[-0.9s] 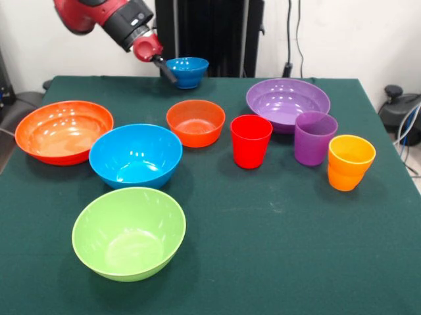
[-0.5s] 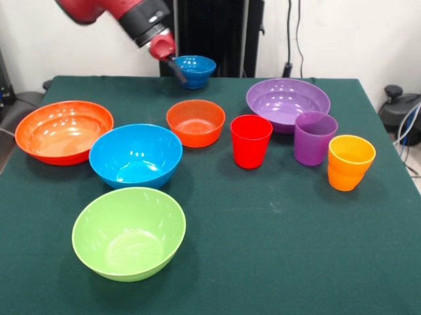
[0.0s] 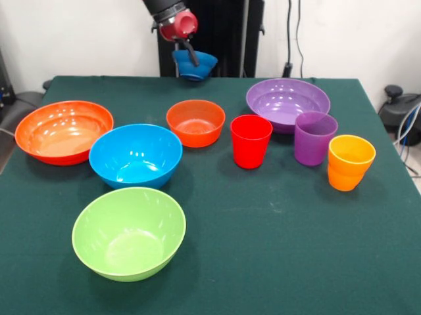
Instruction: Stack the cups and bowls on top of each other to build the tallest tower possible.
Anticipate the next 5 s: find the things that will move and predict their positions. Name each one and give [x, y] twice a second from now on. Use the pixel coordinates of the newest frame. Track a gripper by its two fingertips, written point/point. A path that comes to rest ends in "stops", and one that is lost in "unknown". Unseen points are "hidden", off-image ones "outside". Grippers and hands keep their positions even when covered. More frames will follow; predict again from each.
small blue bowl: [195, 65] [160, 66] [130, 63] [99, 67] [74, 77] [50, 82] [32, 79] [21, 73] [16, 74] [3, 98] [0, 138]
gripper: [196, 64]/[196, 64] [169, 62]/[169, 62] [133, 60]/[133, 60] [98, 61]/[98, 61] [67, 74]/[67, 74] [36, 78]/[36, 78] [18, 71]/[18, 71] [3, 64]/[3, 64] outside outside outside

